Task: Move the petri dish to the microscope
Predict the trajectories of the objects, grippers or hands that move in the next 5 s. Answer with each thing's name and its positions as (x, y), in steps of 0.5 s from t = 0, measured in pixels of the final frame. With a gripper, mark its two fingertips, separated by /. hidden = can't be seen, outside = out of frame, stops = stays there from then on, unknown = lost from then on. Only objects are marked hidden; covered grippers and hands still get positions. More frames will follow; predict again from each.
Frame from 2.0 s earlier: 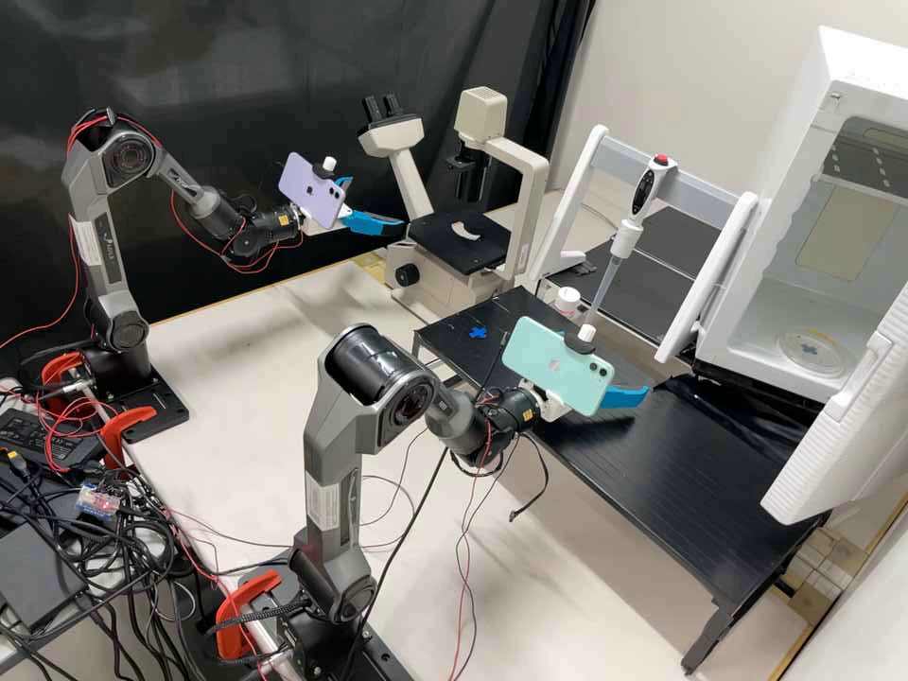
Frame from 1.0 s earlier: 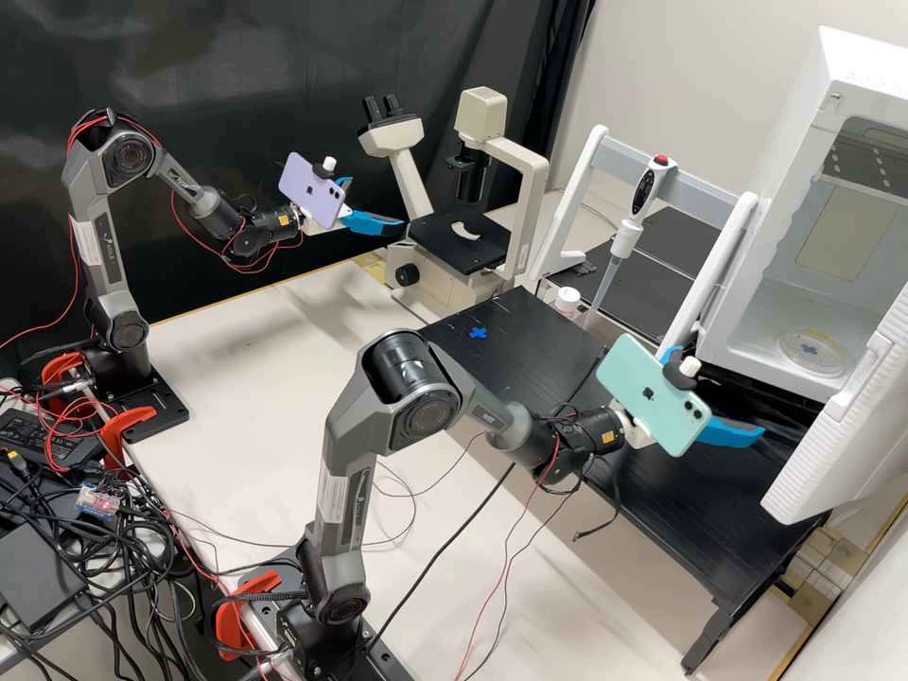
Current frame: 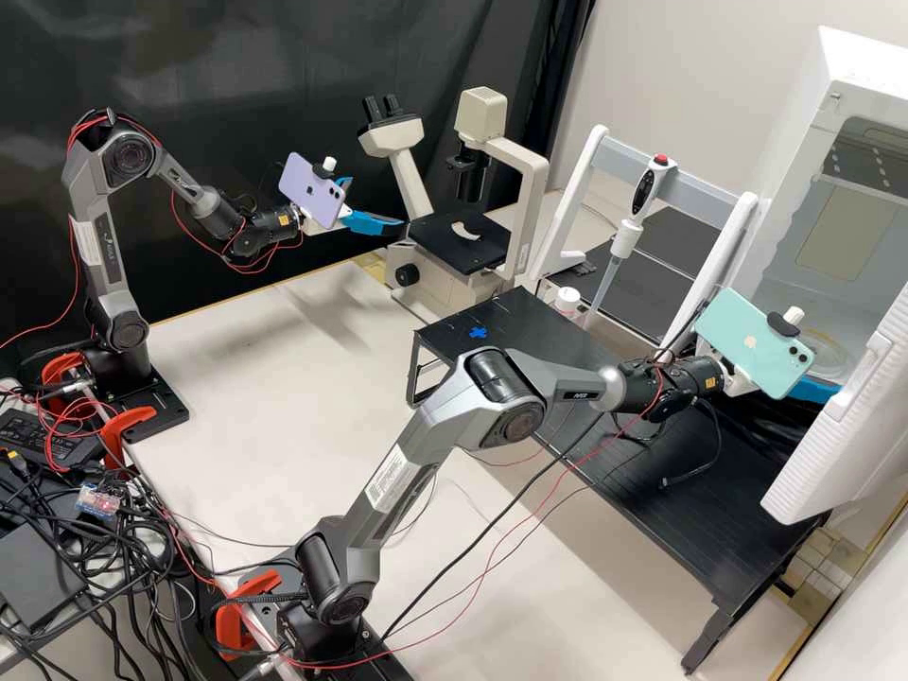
robot's right gripper: (841, 392)/(767, 320) (834, 379)/(788, 338) (834, 379)/(789, 338) (830, 386)/(785, 345) (828, 390)/(783, 348) (836, 391)/(790, 346) (850, 407)/(772, 332) (857, 398)/(775, 327) (852, 391)/(770, 321) (858, 385)/(776, 316) (859, 390)/(780, 324)

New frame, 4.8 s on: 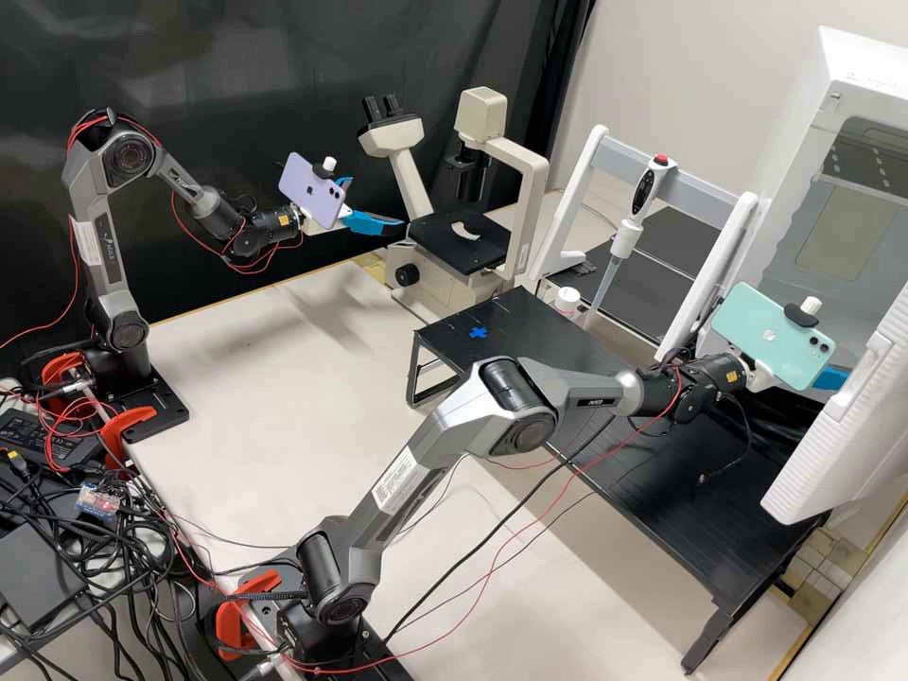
robot's right gripper: (865, 379)/(783, 312) (863, 392)/(786, 326) (871, 390)/(791, 327) (873, 377)/(791, 316) (865, 378)/(782, 320) (873, 386)/(790, 326) (878, 391)/(795, 329) (880, 389)/(796, 327) (862, 371)/(811, 333) stops

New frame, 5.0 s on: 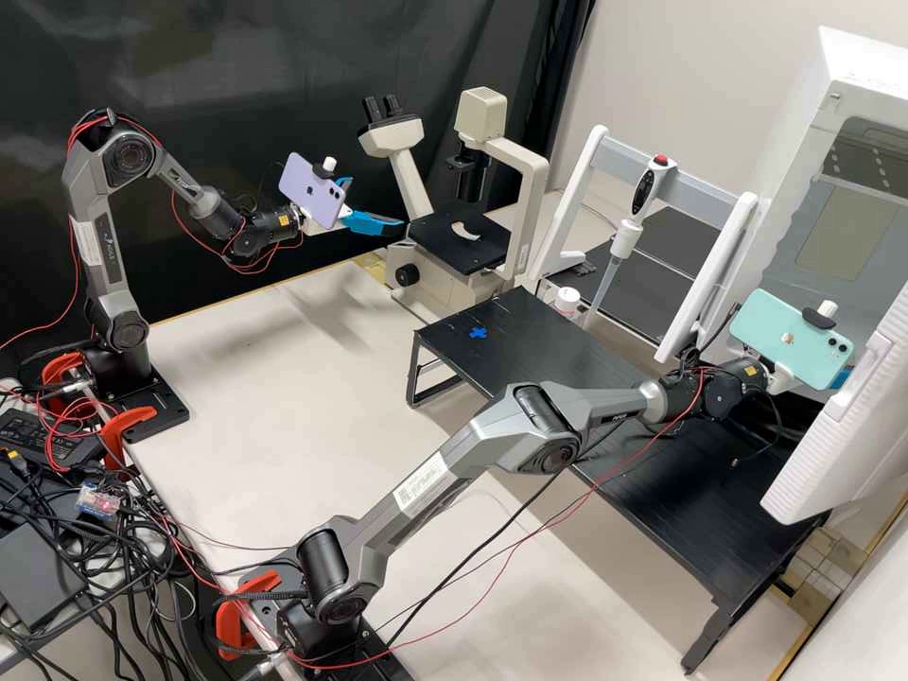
clear petri dish: (813, 352) (813, 352) (809, 361) (774, 365) (658, 331) (522, 268) (461, 235) (446, 225) (452, 226) (463, 231) (472, 234)
robot's right gripper: (861, 368)/(810, 331) (860, 369)/(809, 331) (856, 389)/(804, 347) (820, 391)/(765, 344) (700, 352)/(643, 312) (561, 274)/(501, 255) (492, 231)/(435, 226) (473, 217)/(420, 214) (476, 225)/(427, 219) (491, 238)/(444, 228) (498, 242)/(453, 231)

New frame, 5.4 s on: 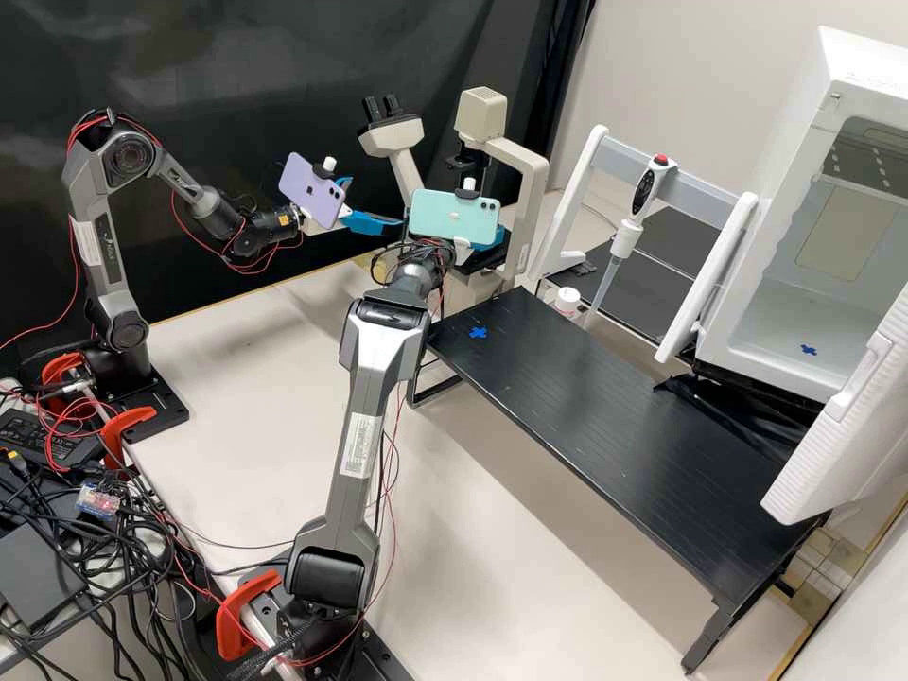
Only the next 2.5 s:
robot's right gripper: (493, 242)/(449, 232) (500, 239)/(426, 225) (493, 249)/(420, 233) (497, 258)/(421, 240) (502, 271)/(419, 255) (586, 350)/(504, 309)

